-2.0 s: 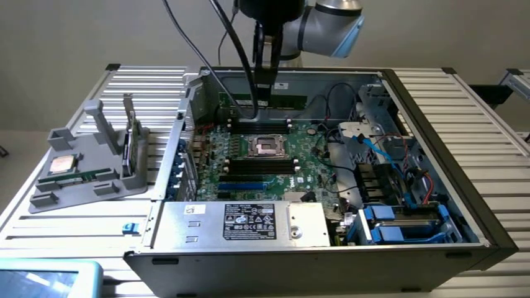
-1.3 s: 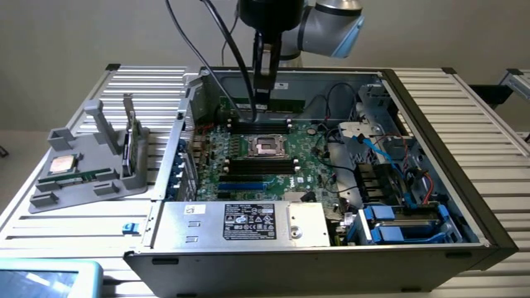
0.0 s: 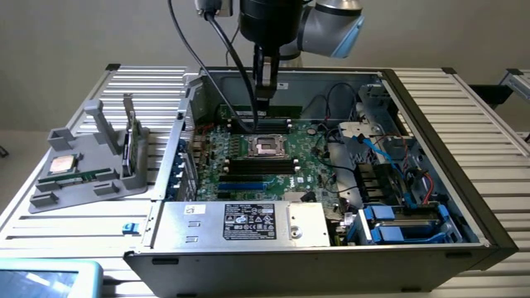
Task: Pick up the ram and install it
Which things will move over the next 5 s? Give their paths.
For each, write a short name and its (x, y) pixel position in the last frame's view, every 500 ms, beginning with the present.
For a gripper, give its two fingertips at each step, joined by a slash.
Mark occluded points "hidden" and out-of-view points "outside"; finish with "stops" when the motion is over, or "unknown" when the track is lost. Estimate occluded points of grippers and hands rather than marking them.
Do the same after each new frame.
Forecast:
green RAM stick: (261, 112) (261, 112) (261, 113) (261, 113) (261, 115) (262, 117) (263, 120) (265, 122) (266, 125) (265, 128) (264, 132)
gripper: (261, 106)/(261, 106) (261, 107)/(261, 108) (261, 107)/(261, 108) (261, 107)/(261, 108) (261, 108)/(261, 108) (261, 112)/(261, 112) (263, 114)/(263, 115) (266, 116)/(266, 116) (266, 120)/(266, 120) (266, 124)/(266, 124) (265, 128)/(265, 128)

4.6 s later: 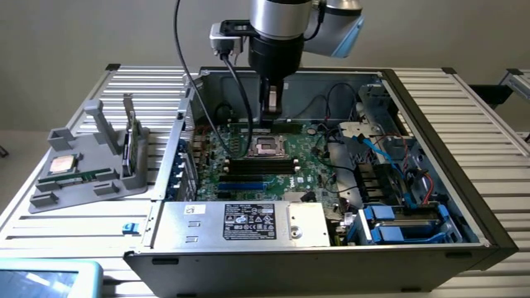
green RAM stick: (265, 129) (264, 133) (263, 137) (262, 141) (261, 146) (261, 151) (261, 156) (262, 156) stops
gripper: (266, 124)/(266, 125) (265, 128)/(265, 129) (262, 133)/(262, 133) (261, 137)/(261, 138) (261, 143)/(261, 143) (261, 148)/(261, 149) (261, 152)/(261, 152) stops

